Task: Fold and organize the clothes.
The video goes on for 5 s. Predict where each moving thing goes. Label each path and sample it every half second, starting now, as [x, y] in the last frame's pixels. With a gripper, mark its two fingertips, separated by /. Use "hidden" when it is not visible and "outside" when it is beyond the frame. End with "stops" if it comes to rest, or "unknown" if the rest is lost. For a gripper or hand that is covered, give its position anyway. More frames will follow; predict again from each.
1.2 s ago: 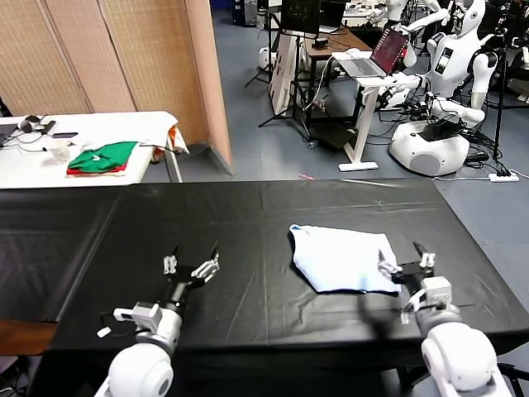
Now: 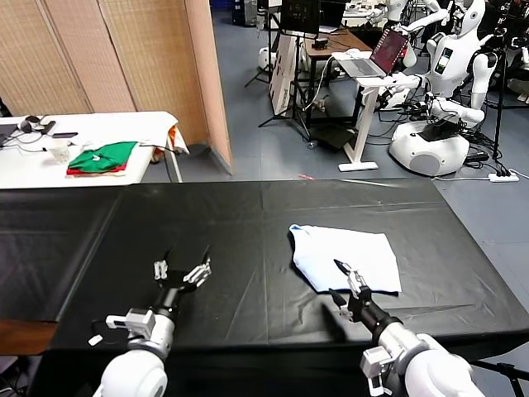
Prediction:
robot's left gripper: [178, 245]/[212, 247] [177, 248]/[211, 251] [177, 251]/[211, 253] [176, 253]/[210, 255] [175, 255]/[209, 257] [174, 257]/[208, 259] [173, 258]/[208, 259] [174, 260]/[208, 261] [175, 260]/[209, 261] [176, 262]/[210, 263] [175, 266]/[209, 267]
robot's right gripper: [332, 260]/[325, 290] [330, 264]/[326, 294] [326, 260]/[321, 288] [321, 264]/[316, 292] [315, 259]/[309, 283] [319, 264]/[317, 267] [317, 269]/[315, 270] [313, 270]/[306, 273] [335, 268]/[307, 280] [395, 266]/[364, 262] [407, 269]/[380, 261]

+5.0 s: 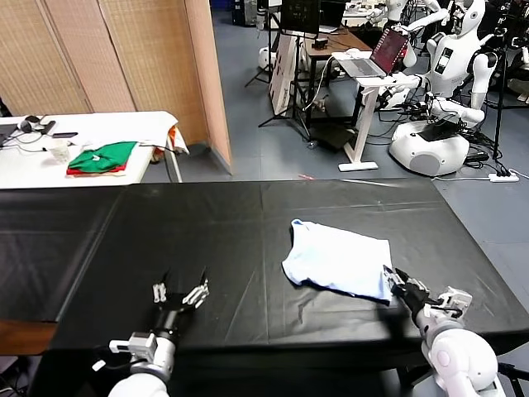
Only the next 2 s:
robot's left gripper: [175, 266]/[209, 267] [174, 268]/[208, 269] [173, 267]/[207, 267] [176, 268]/[210, 270] [157, 285]/[192, 284]
robot's right gripper: [407, 269]/[380, 261] [385, 268]/[381, 267] [390, 253]/[383, 252] [410, 260]/[376, 260] [418, 299]/[376, 299]

